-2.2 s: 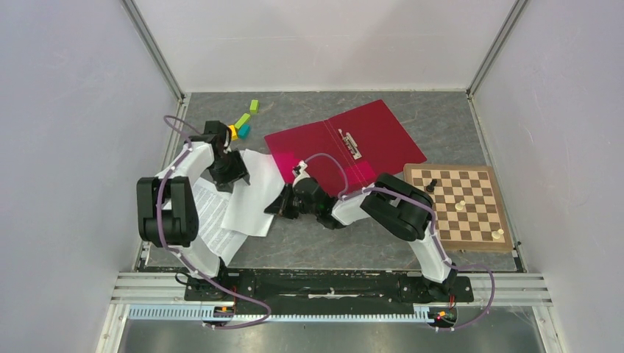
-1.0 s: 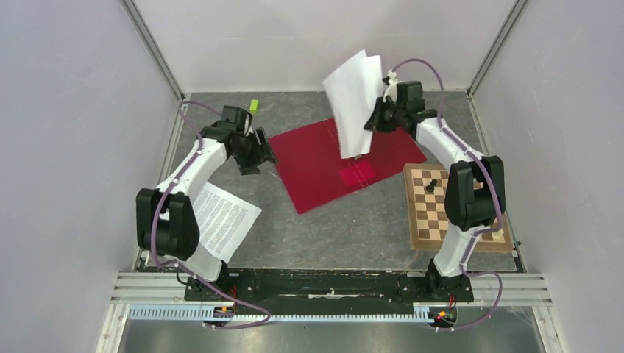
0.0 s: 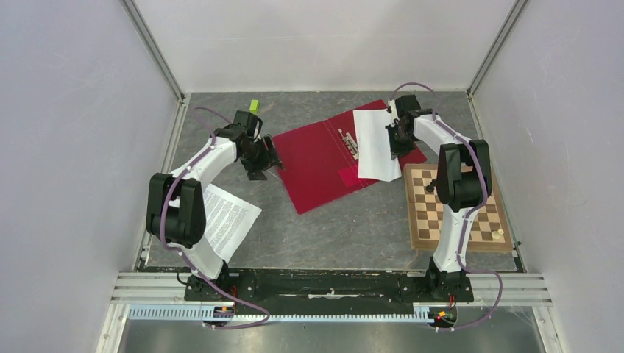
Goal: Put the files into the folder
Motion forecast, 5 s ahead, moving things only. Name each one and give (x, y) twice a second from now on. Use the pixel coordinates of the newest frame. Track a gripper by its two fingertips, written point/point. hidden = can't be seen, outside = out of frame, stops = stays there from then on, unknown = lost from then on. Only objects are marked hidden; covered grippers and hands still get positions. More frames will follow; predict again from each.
printed paper sheets: (211, 218) (211, 218) (211, 218) (211, 218) (211, 218) (208, 220) (205, 219) (204, 211) (213, 183) (247, 118) (275, 105)
robot's left gripper: (267, 178)/(283, 169) (265, 179)/(281, 170) (250, 178)/(269, 169) (180, 227)/(192, 203) (183, 244)/(190, 219) (192, 252)/(196, 228) (193, 252)/(199, 228) (206, 229)/(210, 215) (213, 188)/(213, 188) (260, 126)/(260, 126) (278, 120)/(278, 120)
robot's right gripper: (392, 158)/(394, 157) (395, 157)/(397, 157) (389, 157)/(412, 156) (296, 167)/(316, 153) (238, 210)/(252, 191) (229, 216)/(244, 198) (221, 236)/(233, 219) (224, 232)/(236, 218) (244, 194)/(258, 183) (283, 122)/(292, 118) (301, 120)/(304, 114)

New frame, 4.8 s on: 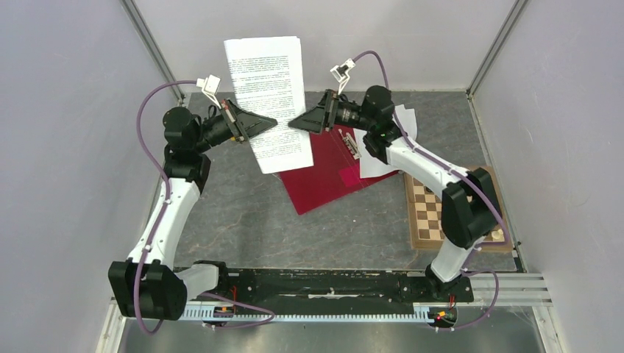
red folder: (343, 154) (343, 154) (343, 154) (343, 154) (343, 154) (343, 154) (343, 154) (343, 155) (340, 158) (326, 165) (303, 177)
blank white paper sheets: (383, 139) (383, 139) (383, 139) (383, 139) (383, 139) (383, 139) (383, 139) (383, 140) (379, 141) (368, 148) (348, 166)
printed paper sheets: (270, 103) (285, 108) (306, 108) (384, 114) (410, 127) (409, 134) (406, 135) (405, 135) (404, 136) (398, 137) (379, 141)
robot's left gripper: (276, 120)/(276, 120) (287, 125)/(287, 125) (291, 134)/(297, 130) (303, 139)/(318, 132) (334, 142)/(348, 136) (346, 140)/(357, 136) (349, 141)/(354, 139) (350, 139)/(353, 138) (346, 142)/(348, 141) (333, 148)/(335, 148) (310, 162)/(312, 162)
robot's right gripper: (290, 124)/(296, 120) (303, 115)/(305, 110) (315, 108)/(315, 108) (388, 104)/(388, 104) (416, 121)/(416, 121) (412, 130)/(412, 130) (409, 130)/(409, 130) (408, 131)/(408, 131) (408, 132)/(408, 132) (404, 132)/(404, 132) (387, 135)/(387, 135)

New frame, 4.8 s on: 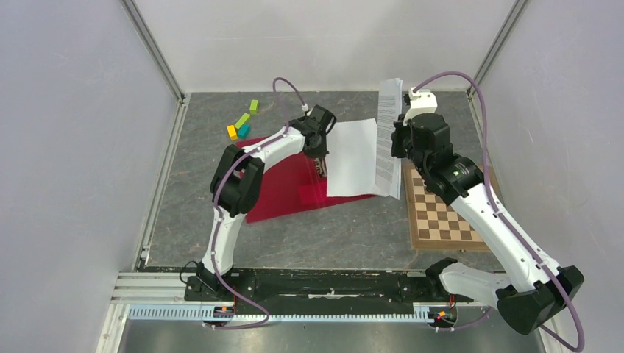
red folder: (310, 171) (288, 191) (279, 204) stops
blank white paper sheets: (357, 158) (331, 183) (324, 197) stops
printed paper sheets: (389, 138) (359, 146) (326, 163) (336, 206) (334, 197) (333, 195) (331, 198) (330, 198) stops
robot's left gripper: (318, 156)/(320, 156) (294, 179)/(295, 179) (275, 188)/(288, 188) (277, 203)/(290, 201) (289, 157)/(307, 154) (288, 156)/(304, 153) (298, 156)/(307, 153) (299, 158)/(307, 156) (302, 165)/(311, 162) (306, 172)/(313, 169) (312, 181)/(312, 181)
robot's right gripper: (393, 134)/(393, 134) (356, 142)/(356, 142) (345, 161)/(345, 161) (356, 202)/(356, 202) (355, 190)/(355, 190) (353, 191)/(353, 191) (352, 194)/(352, 194) (351, 193)/(351, 193) stops

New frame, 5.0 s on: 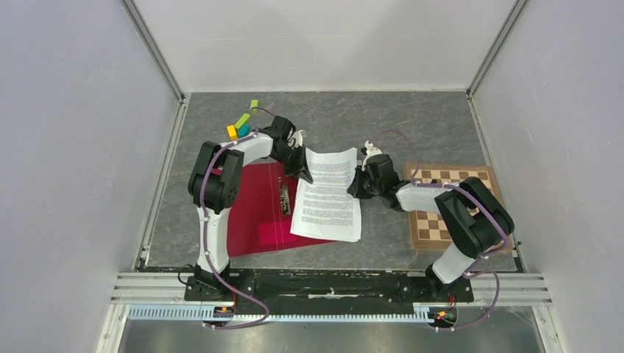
blank white paper sheets: (325, 193) (327, 183) (320, 158) (328, 142) (330, 141) (340, 142) (344, 151) (345, 167) (346, 174) (346, 176) (345, 179)
printed paper sheets: (327, 194) (326, 181) (321, 158) (329, 143) (331, 142) (340, 144) (342, 153) (343, 167) (344, 174) (344, 177) (344, 180)
robot's left gripper: (312, 182)/(312, 182) (313, 169)/(313, 169) (316, 152)/(316, 152) (320, 145)/(320, 145) (316, 151)/(316, 151) (314, 145)/(314, 145) (318, 141)/(318, 141) (326, 162)/(326, 162) (322, 158)/(325, 159) (316, 163)/(325, 168) (312, 166)/(325, 173)
robot's right gripper: (348, 191)/(348, 191) (351, 171)/(373, 170) (364, 151)/(382, 140) (365, 145)/(371, 121) (361, 137)/(356, 119) (357, 141)/(351, 125) (352, 148)/(352, 147) (354, 156)/(354, 156) (358, 163)/(359, 162) (357, 176)/(361, 173) (355, 185)/(360, 180)

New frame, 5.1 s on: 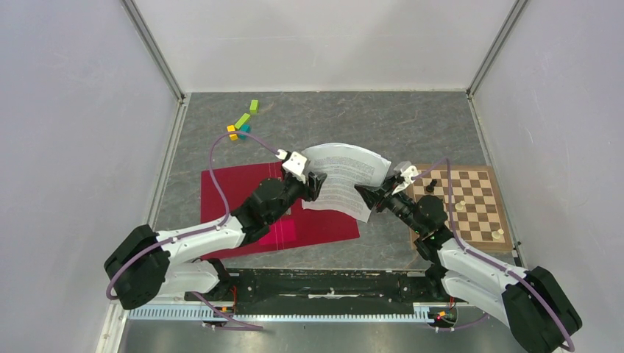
blank white paper sheets: (345, 179) (344, 181) (343, 180) (344, 180) (342, 174) (343, 164) (341, 165) (323, 182) (318, 194) stops
printed paper sheets: (344, 180) (343, 182) (342, 182) (343, 181) (341, 175) (342, 165) (340, 166) (323, 182) (318, 194) stops
robot's left gripper: (312, 166)/(326, 173) (314, 167)/(327, 175) (314, 167)/(328, 175) (320, 173)/(327, 178) (328, 165)/(328, 165) (326, 155)/(326, 155) (324, 163)/(324, 163) (286, 145)/(303, 147) (274, 176)/(286, 173) (269, 183)/(269, 183) (276, 186)/(276, 186)
robot's right gripper: (354, 185)/(360, 180) (349, 191)/(355, 184) (346, 187)/(352, 181) (347, 187)/(353, 181) (342, 184)/(347, 177) (342, 169)/(348, 161) (348, 161)/(348, 161) (330, 165)/(330, 165) (326, 192)/(326, 192) (328, 186)/(328, 186) (328, 187)/(328, 187)

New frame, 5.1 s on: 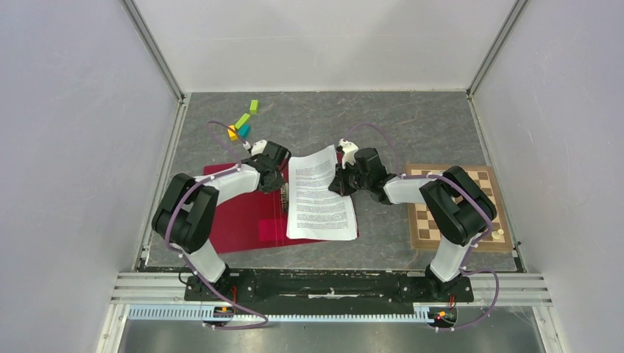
red folder: (278, 204) (280, 200) (284, 199) (288, 200) (289, 200) (291, 202) (291, 206) (292, 210) stops
blank white paper sheets: (320, 195) (323, 195) (324, 192) (325, 187) (327, 189) (329, 195) (331, 200) (333, 202) (334, 204) (333, 208) (333, 210)
printed paper sheets: (320, 195) (323, 195) (324, 192) (325, 187) (327, 189) (329, 195) (331, 200) (333, 202) (334, 204) (333, 208) (333, 210)
robot's left gripper: (276, 186)/(276, 186) (281, 183)/(281, 183) (284, 183)/(284, 183) (289, 184)/(289, 184) (290, 185)/(290, 185) (292, 186)/(292, 186) (293, 191)/(293, 191) (294, 197)/(294, 197) stops
robot's right gripper: (329, 188)/(329, 188) (333, 187)/(333, 187) (330, 187)/(330, 187) (338, 177)/(338, 177) (336, 181)/(336, 181) (338, 190)/(338, 190) (340, 193)/(340, 193) (341, 194)/(341, 194) (342, 195)/(342, 195) (340, 198)/(340, 198) (334, 202)/(350, 196)

